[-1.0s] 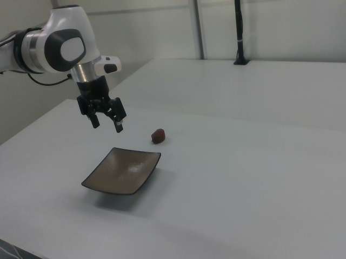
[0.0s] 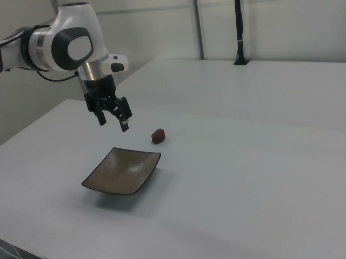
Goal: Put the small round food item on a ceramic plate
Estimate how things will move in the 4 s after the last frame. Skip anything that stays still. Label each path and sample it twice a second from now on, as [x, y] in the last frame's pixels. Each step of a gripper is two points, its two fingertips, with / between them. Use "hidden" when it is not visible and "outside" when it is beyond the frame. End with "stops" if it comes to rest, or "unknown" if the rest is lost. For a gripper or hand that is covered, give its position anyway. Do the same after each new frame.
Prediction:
small reddish-brown food item: [158, 136] [158, 136] [158, 136] [157, 133] [154, 129] [144, 139] [127, 157] [118, 169] [123, 169]
gripper: [125, 130]/[105, 125] [142, 121]/[126, 112] [157, 125]/[143, 116] [163, 138]/[150, 131] [158, 133]/[155, 132] [145, 124]/[143, 123] [128, 135]/[124, 135] [132, 139]/[113, 138] [123, 135]/[103, 132]

